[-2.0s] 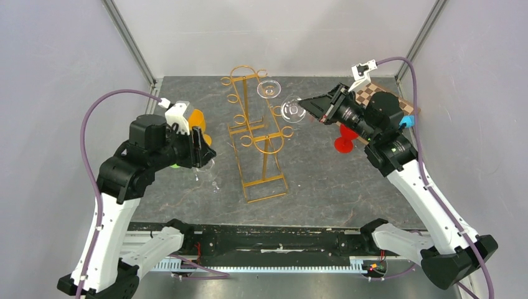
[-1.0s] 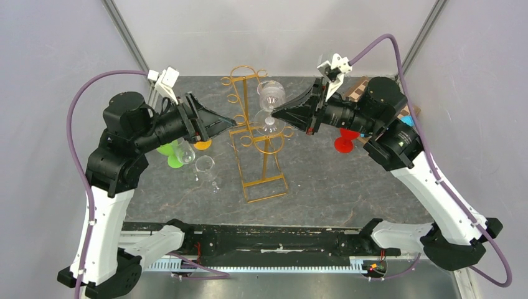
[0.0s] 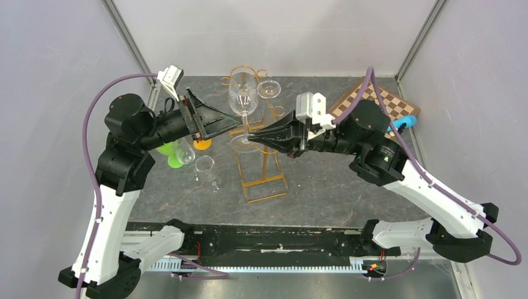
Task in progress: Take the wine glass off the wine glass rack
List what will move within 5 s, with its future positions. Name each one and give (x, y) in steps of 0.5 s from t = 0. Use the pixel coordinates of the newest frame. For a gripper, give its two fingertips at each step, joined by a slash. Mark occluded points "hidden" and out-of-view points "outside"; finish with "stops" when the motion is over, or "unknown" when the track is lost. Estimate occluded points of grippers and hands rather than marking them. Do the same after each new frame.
clear wine glass: (243, 107) (229, 110) (229, 104) (232, 108) (233, 136) (229, 164) (227, 189) (227, 191) (226, 193) (231, 196) (245, 198)
robot's left gripper: (236, 123)/(241, 119) (241, 128)/(243, 124) (243, 129)/(243, 128) (243, 133)/(243, 133) (240, 160)/(240, 160) (233, 186)/(233, 186) (228, 209)/(228, 209) (227, 210)/(227, 210) (227, 212)/(227, 212) (226, 214)/(226, 214) (228, 200)/(231, 212)
robot's right gripper: (249, 134)/(249, 134) (232, 146)/(232, 145) (230, 149)/(230, 149) (241, 158)/(244, 138) (252, 140)/(258, 118) (248, 152)/(252, 131) (255, 175)/(253, 156) (254, 189)/(251, 173) (250, 190)/(247, 180) (247, 190)/(246, 188) (250, 196)/(250, 196)

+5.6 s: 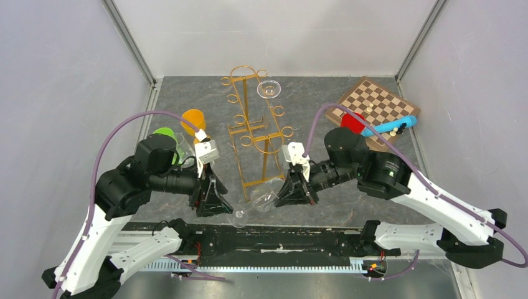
clear wine glass: (261, 200) (307, 190) (336, 164) (349, 155) (354, 154) stops
robot's left gripper: (229, 192)/(234, 208) (226, 183)/(234, 199) (219, 178)/(228, 193) (220, 177)/(229, 192) (223, 177)/(231, 192) (224, 178)/(232, 193) (224, 179)/(232, 195) (223, 178)/(232, 193) (219, 178)/(229, 193) (219, 178)/(229, 192) (215, 180)/(226, 193)
robot's right gripper: (275, 202)/(275, 202) (308, 191)/(308, 191) (332, 170)/(332, 170) (343, 155)/(343, 155) (348, 155)/(348, 155) (348, 151)/(349, 151) (350, 130)/(364, 127) (341, 104)/(358, 102) (310, 88)/(322, 87) (287, 85)/(298, 86) (273, 88)/(281, 89)

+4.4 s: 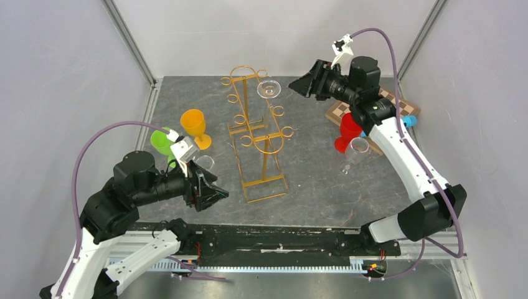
clear champagne flute: (268, 102) (268, 102) (268, 102) (267, 93) (268, 91) (273, 88) (283, 80) (297, 84) (295, 87) (282, 92) (262, 96)
robot's left gripper: (219, 178)/(229, 192) (216, 180)/(227, 193) (214, 180)/(225, 193) (213, 181)/(225, 194) (213, 180)/(224, 193) (212, 180)/(223, 193) (212, 179)/(223, 192) (213, 168)/(224, 182) (230, 141)/(237, 148) (240, 129)/(246, 130) (250, 123)/(256, 120)
robot's right gripper: (290, 85)/(301, 86) (275, 87)/(283, 89) (272, 88)/(275, 88) (273, 85)/(274, 85) (274, 84)/(275, 84) (278, 83)/(279, 83) (291, 75)/(291, 75) (302, 80)/(302, 79) (300, 100)/(301, 100) (294, 114)/(294, 113) (275, 130)/(275, 129)

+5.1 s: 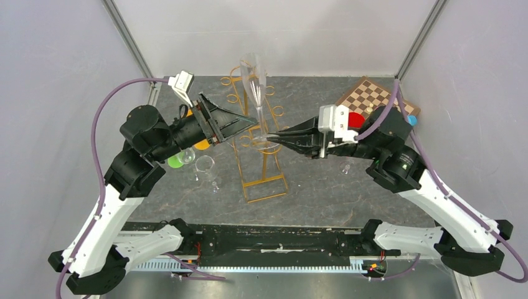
clear champagne flute: (257, 97) (237, 107) (238, 103) (241, 113) (242, 140) (235, 167) (231, 188) (229, 196) (234, 200) (239, 202) (275, 200)
robot's left gripper: (250, 123)/(256, 119) (253, 123)/(257, 120) (254, 124)/(254, 124) (254, 132)/(254, 132) (247, 163)/(247, 163) (238, 190)/(238, 190) (229, 210)/(229, 210) (228, 217)/(228, 217) (228, 218)/(228, 218) (229, 212)/(229, 221) (231, 196)/(234, 213)
robot's right gripper: (268, 135)/(269, 134) (250, 149)/(250, 148) (245, 154)/(245, 153) (260, 159)/(265, 136) (259, 148)/(266, 124) (261, 162)/(266, 137) (262, 184)/(262, 158) (256, 195)/(253, 172) (253, 200)/(251, 189) (254, 202)/(254, 201) (284, 206)/(284, 206)

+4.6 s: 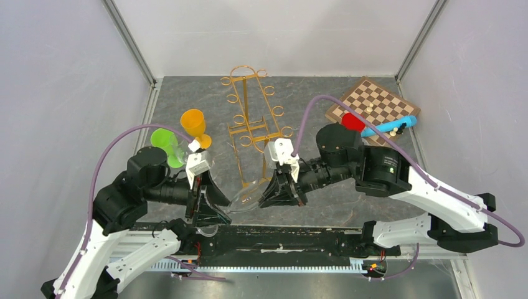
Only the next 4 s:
clear champagne flute: (241, 203) (287, 199) (313, 187) (334, 173) (332, 168) (331, 170) (329, 172) stops
robot's left gripper: (232, 204)/(232, 219) (231, 192)/(235, 209) (229, 188)/(235, 204) (228, 189)/(234, 206) (226, 192)/(231, 209) (226, 193)/(231, 210) (226, 193)/(231, 210) (227, 192)/(232, 209) (222, 178)/(232, 194)
robot's right gripper: (259, 203)/(259, 203) (303, 205)/(303, 204) (331, 188)/(331, 188) (337, 177)/(337, 177) (329, 174)/(329, 174) (328, 172)/(329, 172) (326, 173)/(331, 169) (324, 156)/(341, 144) (327, 146)/(354, 133)

